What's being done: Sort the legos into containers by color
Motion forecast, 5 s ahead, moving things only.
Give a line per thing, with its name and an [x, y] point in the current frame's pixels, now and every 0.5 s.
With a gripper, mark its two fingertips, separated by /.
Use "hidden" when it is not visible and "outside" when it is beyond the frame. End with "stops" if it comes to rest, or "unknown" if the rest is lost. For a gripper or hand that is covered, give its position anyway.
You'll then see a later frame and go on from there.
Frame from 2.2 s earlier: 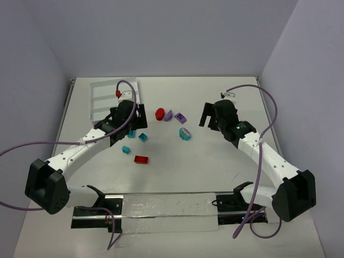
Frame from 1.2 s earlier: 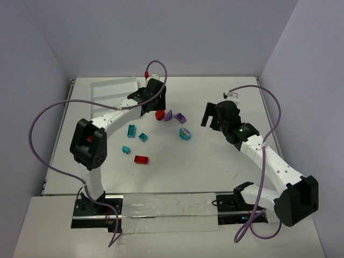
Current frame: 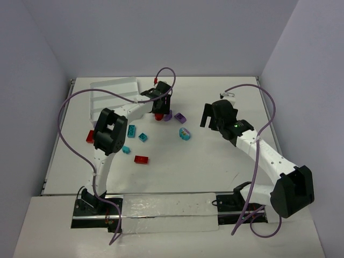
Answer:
red rounded lego: [160, 114] [158, 113] [153, 104] [129, 91] [109, 88] [106, 90] stops
purple curved lego: [168, 116] [168, 116] [168, 116] [168, 116] [168, 116] [168, 116] [168, 116] [168, 116] [168, 116] [165, 112] [142, 103]
robot's left gripper: [152, 112]/[164, 113] [155, 115]/[162, 116] [150, 106]/[157, 106] [113, 84]/[120, 81] [105, 93]/[112, 89] [99, 91]/[111, 84] [107, 84]/[121, 78] [163, 107]/[178, 109] [164, 117]/[174, 119] [167, 115]/[170, 116] [133, 90]/[137, 89]

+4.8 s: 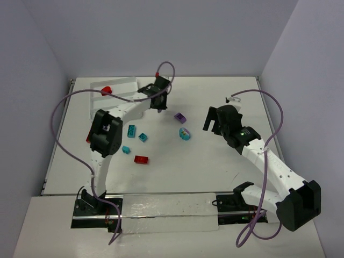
purple curved lego: [160, 107] [115, 98] [111, 101] [112, 101] [112, 101] [112, 101] [112, 101] [112, 101] [112, 101] hidden [112, 101]
purple oval printed lego: hidden [100, 126] [100, 126] [100, 126] [100, 126] [100, 126] [100, 126] [102, 128] [108, 129] hidden hidden
robot's left gripper: [159, 107]/[162, 107] [110, 95]/[114, 93] [109, 101]/[112, 100] [104, 104]/[115, 97] [93, 118]/[104, 108] [96, 127]/[103, 117] [98, 131]/[104, 121] [98, 135]/[104, 125] [102, 133]/[105, 127] [117, 117]/[122, 112] [121, 102]/[127, 97]

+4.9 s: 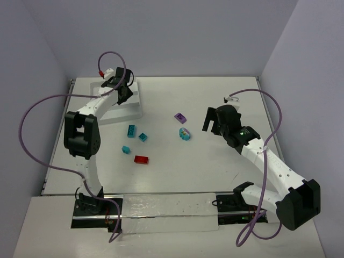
purple rectangular lego: [181, 118] [181, 118] [181, 118] [181, 118] [181, 118] [181, 118] [177, 117] [153, 107] [109, 97] [102, 99] [100, 101]
robot's left gripper: [121, 101]/[127, 96] [120, 104]/[128, 99] [120, 104]/[132, 97] [158, 101]/[173, 100] [170, 112]/[184, 108] [173, 119]/[184, 114] [175, 119]/[180, 117] [155, 104]/[161, 102] [101, 97]/[105, 93] [98, 99]/[102, 95] [95, 106]/[101, 100]

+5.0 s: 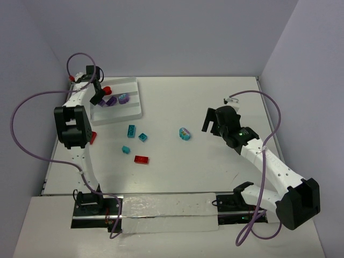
long teal lego: [131, 131] [131, 131] [131, 131] [131, 131] [131, 132] [131, 122] [113, 110] [104, 112] [101, 114] stops
robot's left gripper: [96, 104]/[100, 99] [95, 107]/[104, 98] [125, 115]/[140, 111] [123, 132]/[140, 130] [125, 135]/[136, 133] [129, 128]/[134, 127] [112, 107]/[117, 105] [99, 114]/[103, 111] [98, 116]/[103, 113] [99, 111]/[111, 103] [132, 126]/[148, 124]

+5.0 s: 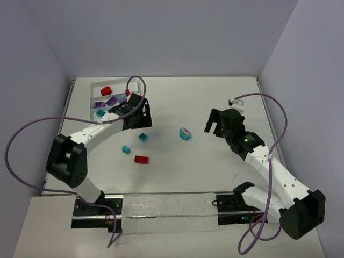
square teal lego: [142, 137] [142, 137] [143, 138] [142, 137] [142, 132] [128, 114] [113, 106] [112, 108] [112, 110] [113, 112] [114, 112]
robot's left gripper: [132, 126]/[148, 124] [136, 136]/[150, 135] [139, 137]/[149, 136] [140, 137]/[148, 136] [138, 133]/[146, 133] [124, 114]/[132, 112] [109, 107]/[116, 103] [108, 110]/[115, 106] [109, 112]/[115, 108] [109, 113]/[115, 109] [106, 108]/[118, 101]

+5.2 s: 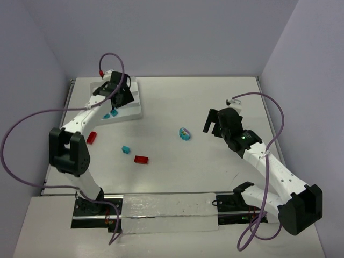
small teal lego: [126, 149] [126, 149] [126, 149] hidden [127, 148] [127, 132] [120, 108] [121, 110] [121, 111] hidden [121, 111]
robot's left gripper: [114, 107]/[128, 101] [117, 146]/[131, 141] [121, 153]/[132, 146] [123, 155]/[131, 148] [124, 150]/[127, 147] [124, 129]/[127, 126] [117, 109]/[120, 107] [117, 111]/[120, 109] [112, 110]/[123, 103] [160, 114]/[175, 112] [174, 134]/[189, 130]
robot's right gripper: [206, 124]/[224, 129] [206, 124]/[225, 128] [206, 124]/[224, 129] [206, 124]/[225, 128] [206, 124]/[224, 128] [206, 124]/[225, 128] [207, 124]/[225, 128] [206, 124]/[225, 129] [207, 124]/[225, 129] [212, 124]/[231, 129] [214, 125]/[233, 130]

